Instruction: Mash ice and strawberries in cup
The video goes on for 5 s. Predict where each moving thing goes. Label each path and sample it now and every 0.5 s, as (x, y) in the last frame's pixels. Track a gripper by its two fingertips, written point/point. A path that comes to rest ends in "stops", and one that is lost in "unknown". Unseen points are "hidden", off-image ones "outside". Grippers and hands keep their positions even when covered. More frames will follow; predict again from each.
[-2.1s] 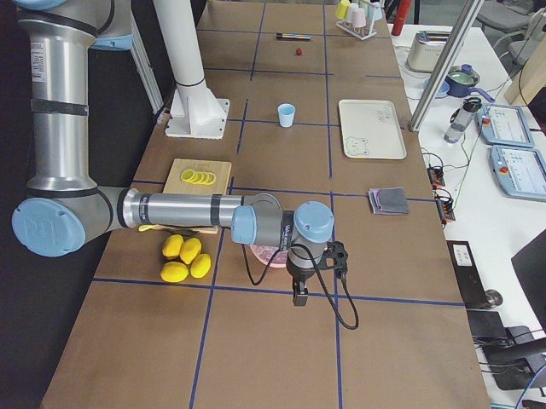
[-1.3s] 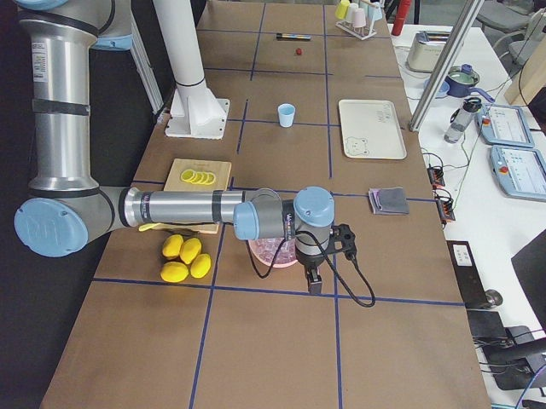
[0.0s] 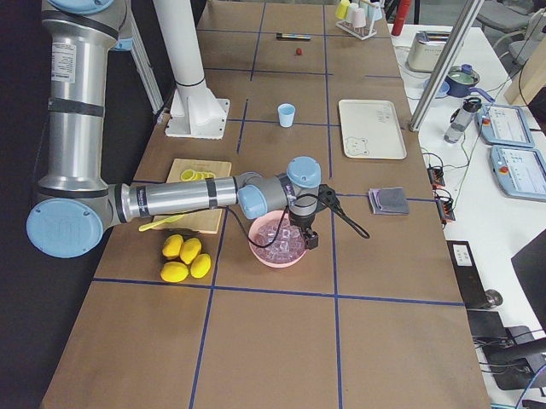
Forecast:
clear ice cube: (300, 241) (300, 241) (300, 241) (301, 240) (304, 236) (306, 233) (313, 216) (330, 177) (318, 138) (306, 110) (299, 109)
robot's right gripper: (290, 224)/(303, 245) (285, 223)/(299, 241) (282, 225)/(295, 242) (281, 226)/(293, 242) (283, 230)/(290, 239) (288, 229)/(293, 236) (303, 216)/(308, 222) (323, 174)/(327, 180) (318, 133)/(320, 139) (303, 103)/(304, 107) (294, 104)/(294, 109)

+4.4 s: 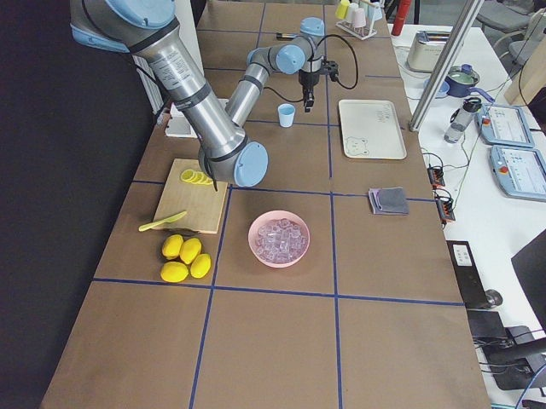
clear ice cube: (308, 111) (301, 110) (293, 109) (289, 108) hidden hidden hidden hidden hidden hidden hidden
robot's right gripper: (307, 108)/(308, 113) (296, 103)/(297, 107) (289, 106)/(290, 110) (286, 104)/(287, 109) (288, 98)/(290, 110) (310, 105)/(313, 119) (326, 132)/(333, 148) (331, 162)/(339, 181) (325, 193)/(335, 215) (305, 214)/(314, 237) (295, 218)/(302, 243)

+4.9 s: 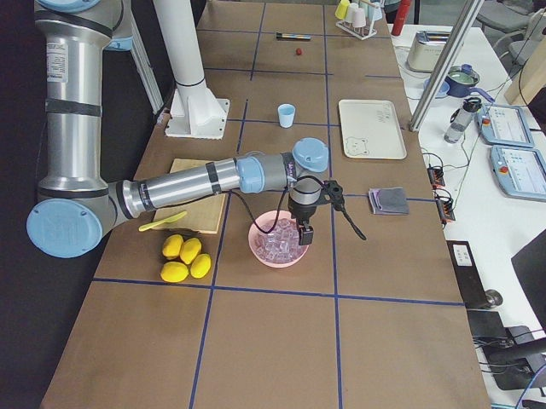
clear ice cube: (269, 246) (269, 246) (269, 246) (269, 246) (269, 246) (269, 246) (269, 243) (269, 239) (283, 205) (298, 170) (313, 136)
robot's right gripper: (294, 219)/(302, 244) (293, 212)/(298, 236) (288, 208)/(292, 232) (278, 212)/(279, 235) (271, 224)/(271, 244) (268, 228)/(268, 246) (267, 235)/(267, 241) (274, 221)/(274, 227) (289, 203)/(290, 209) (309, 167)/(310, 172) (311, 129)/(312, 133)

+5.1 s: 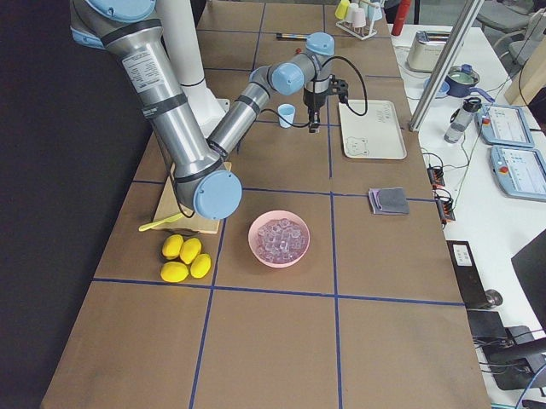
clear ice cube: (315, 131) (313, 120) (311, 109) (309, 103) (309, 103) (308, 102) (308, 102) (308, 100) (305, 99) (299, 99) hidden
robot's right gripper: (311, 126)/(312, 130) (308, 108)/(308, 112) (306, 101)/(306, 105) (306, 100)/(306, 104) (305, 100)/(305, 104) (304, 99)/(305, 103) (304, 99)/(304, 103) (305, 97)/(305, 100) (304, 94)/(304, 98) (295, 98)/(295, 101) (287, 101)/(287, 104)

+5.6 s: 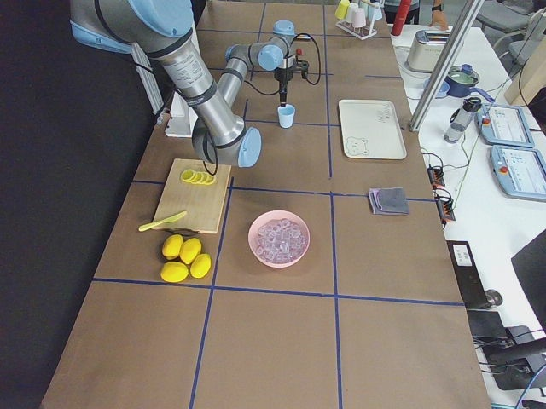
robot's right gripper: (284, 98)/(283, 107) (298, 97)/(297, 109) (315, 112)/(317, 127) (311, 147)/(317, 164) (305, 175)/(312, 195) (298, 194)/(306, 215) (289, 210)/(296, 233) (283, 219)/(289, 243) (283, 223)/(288, 247) (285, 227)/(290, 252) (287, 237)/(290, 262)

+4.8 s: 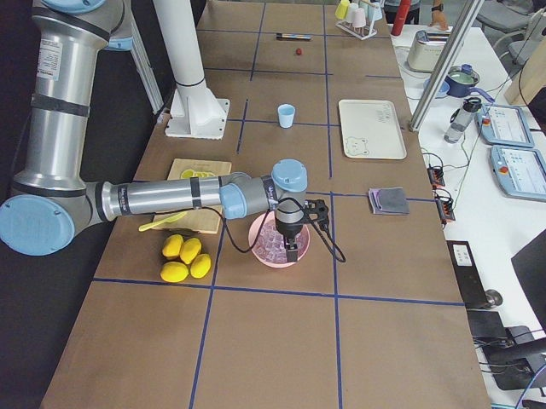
clear ice cube: (282, 250) (282, 250) (282, 250) (282, 250) (282, 250) (282, 250) (294, 227) (306, 202) (317, 180) (319, 158) (316, 135)
robot's right gripper: (287, 235)/(291, 260) (290, 232)/(292, 255) (289, 225)/(290, 246) (286, 234)/(286, 252) (284, 238)/(284, 252) (282, 242)/(282, 251) (286, 231)/(286, 237) (303, 197)/(304, 203) (315, 170)/(317, 175) (317, 154)/(319, 159) (315, 129)/(316, 133)

